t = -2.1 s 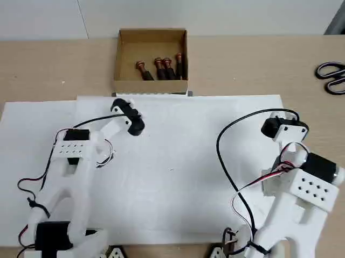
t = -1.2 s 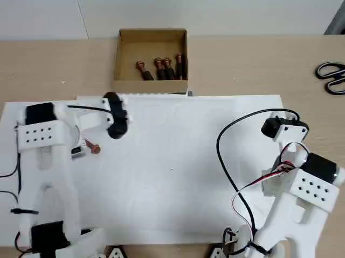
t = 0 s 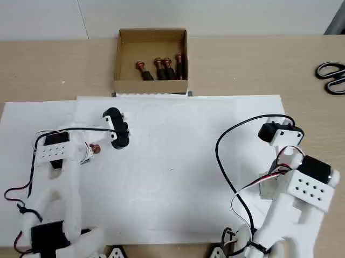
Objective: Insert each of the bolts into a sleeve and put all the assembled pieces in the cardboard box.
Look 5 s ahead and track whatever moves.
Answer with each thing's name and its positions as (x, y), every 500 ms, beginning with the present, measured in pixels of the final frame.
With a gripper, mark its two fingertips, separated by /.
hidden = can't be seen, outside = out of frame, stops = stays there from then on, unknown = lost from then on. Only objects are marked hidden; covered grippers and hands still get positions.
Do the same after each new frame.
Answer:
copper bolt: (84, 141) (87, 137) (90, 134) (92, 129) (95, 124) (96, 129) (96, 132) hidden (107, 157) (109, 155) (110, 153)
white paper sheet: (155, 161) (155, 161) (155, 161) (154, 159) (154, 156) (160, 159) (163, 161) stops
left gripper: (85, 139)/(85, 150) (90, 136)/(89, 145) (95, 132)/(93, 139) (98, 127)/(97, 134) (100, 122)/(99, 129) (101, 126)/(101, 132) (102, 128)/(103, 133) (104, 135)/(109, 140) (108, 147)/(114, 151) (109, 145)/(116, 150) (110, 145)/(117, 150)
right gripper: (266, 169)/(275, 171) (266, 169)/(275, 171) (266, 169)/(275, 171) (266, 169)/(275, 171) (266, 169)/(275, 171) (266, 169)/(275, 171) (265, 168)/(274, 170) (262, 166)/(271, 167) stops

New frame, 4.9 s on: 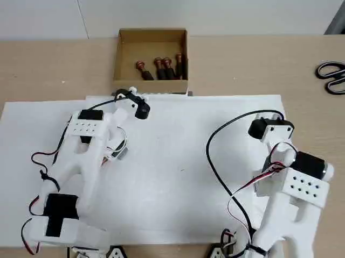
copper bolt: (110, 153) (110, 154) (109, 149) (106, 129) hidden (97, 144) (106, 143) (121, 135) (133, 140) (144, 144) (152, 148)
black sleeve: hidden hidden hidden hidden hidden (223, 147) (196, 150) (164, 161) (163, 162) (161, 164) (161, 165)
left gripper: (110, 145)/(117, 150) (111, 146)/(116, 150) (111, 139)/(116, 143) (107, 120)/(113, 124) (95, 128)/(102, 131) (91, 136)/(98, 136) (93, 136)/(102, 134) (109, 128)/(117, 125) (121, 131)/(130, 129) (133, 135)/(142, 134) (141, 139)/(150, 138)
right gripper: (261, 167)/(270, 167) (261, 167)/(270, 167) (266, 162)/(274, 161) (265, 166)/(273, 163) (268, 152)/(277, 150) (219, 150)/(227, 146) (193, 154)/(200, 147) (161, 164)/(168, 157) (160, 166)/(167, 159) (159, 168)/(165, 161) (158, 169)/(165, 162)

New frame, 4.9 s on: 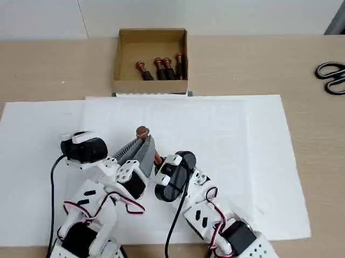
copper bolt: (151, 147) (155, 153) (157, 164) (159, 167) (161, 169) (179, 161) (196, 152) (210, 148) (204, 111) (180, 51) (174, 58)
black sleeve: (161, 166) (162, 164) (161, 166) (161, 167) (161, 168) (178, 160) (195, 152) (210, 147) (204, 110) (180, 49) (174, 56)
left gripper: (140, 138)/(149, 137) (144, 147)/(154, 146) (149, 160)/(158, 159) (152, 160)/(161, 161) (154, 161)/(164, 163) (133, 155)/(142, 157) (113, 149)/(120, 150) (102, 146)/(108, 147) stops
right gripper: (158, 169)/(164, 162) (159, 168)/(165, 162) (157, 169)/(164, 163) (158, 170)/(164, 163) (158, 170)/(165, 163) (175, 162)/(182, 156) (192, 154)/(200, 149) (206, 149)/(214, 145) (200, 112)/(209, 109) (176, 52)/(184, 49) (170, 58)/(178, 55)

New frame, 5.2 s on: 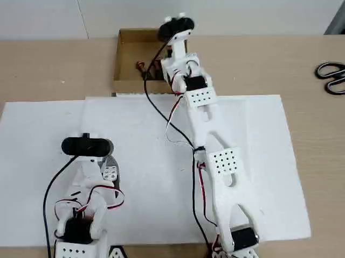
right gripper: (168, 60)/(176, 58) (167, 60)/(178, 57) (171, 50)/(182, 46) (181, 43)/(193, 40) (198, 34)/(214, 31) (219, 46)/(236, 43) (235, 86)/(252, 83) (232, 109)/(248, 107) (228, 133)/(243, 130) (224, 152)/(238, 149) (221, 152)/(234, 148)

